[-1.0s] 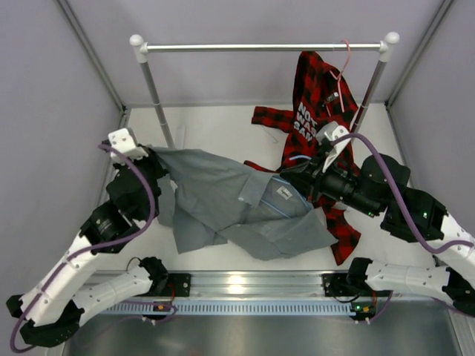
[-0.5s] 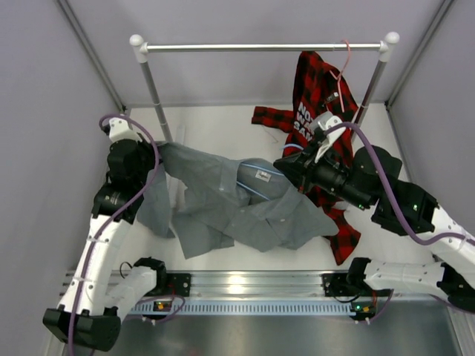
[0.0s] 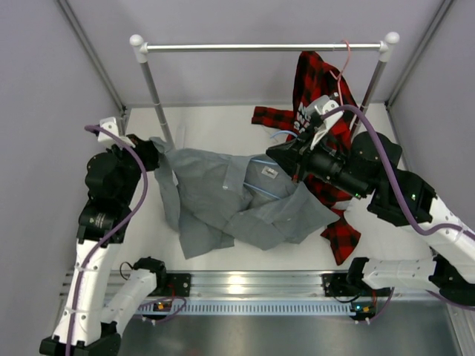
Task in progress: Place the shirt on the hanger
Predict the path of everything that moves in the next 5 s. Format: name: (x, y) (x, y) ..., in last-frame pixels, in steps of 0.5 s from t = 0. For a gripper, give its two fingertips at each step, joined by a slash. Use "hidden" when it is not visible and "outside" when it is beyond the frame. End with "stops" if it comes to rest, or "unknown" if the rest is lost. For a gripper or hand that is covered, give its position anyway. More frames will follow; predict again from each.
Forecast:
grey shirt: (235, 200) (240, 204) (243, 219) (245, 224) (245, 225) (242, 227) (238, 227) (240, 226) (244, 217) (250, 173) (247, 172)
light blue hanger: (269, 171) (272, 173) (273, 189) (272, 195) (273, 197) (272, 203) (271, 206) (271, 201) (276, 188) (280, 133) (264, 119)
robot's left gripper: (154, 141)/(156, 140) (133, 135)/(166, 148) (235, 161)/(235, 190) (248, 178)/(243, 195) (252, 191)/(250, 198) (248, 198)/(248, 198) (245, 201)/(244, 202) (245, 199)/(245, 199) (241, 163)/(245, 188) (130, 146)/(162, 149) (93, 184)/(123, 168)
robot's right gripper: (267, 150)/(267, 149) (268, 152)/(268, 152) (268, 172)/(268, 171) (263, 182)/(263, 181) (262, 181)/(262, 181) (259, 197)/(270, 175) (306, 241)/(313, 211) (286, 229)/(286, 228) (289, 216)/(290, 215) (293, 173)/(293, 172) (268, 159)/(268, 159)

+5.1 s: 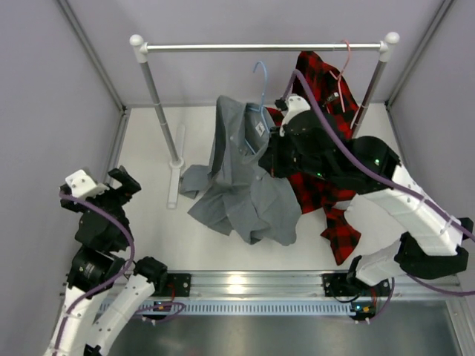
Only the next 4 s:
grey shirt: (245, 178) (233, 171) (232, 151) stops
light blue hanger: (258, 121) (249, 108) (249, 86) (240, 86) (242, 91) stops
robot's left gripper: (91, 184)/(121, 167) (106, 178)/(136, 165) (119, 174)/(149, 165) (120, 174)/(150, 165) (121, 174)/(150, 165) (123, 180)/(153, 171) (118, 191)/(149, 184) (116, 195)/(147, 189) (118, 194)/(150, 190)
robot's right gripper: (260, 162)/(260, 162) (245, 146)/(245, 146) (242, 123)/(243, 123) (235, 120)/(236, 120) (220, 125)/(251, 125) (278, 145)/(309, 141) (360, 161)/(396, 164) (371, 176)/(408, 180) (369, 177)/(405, 181)

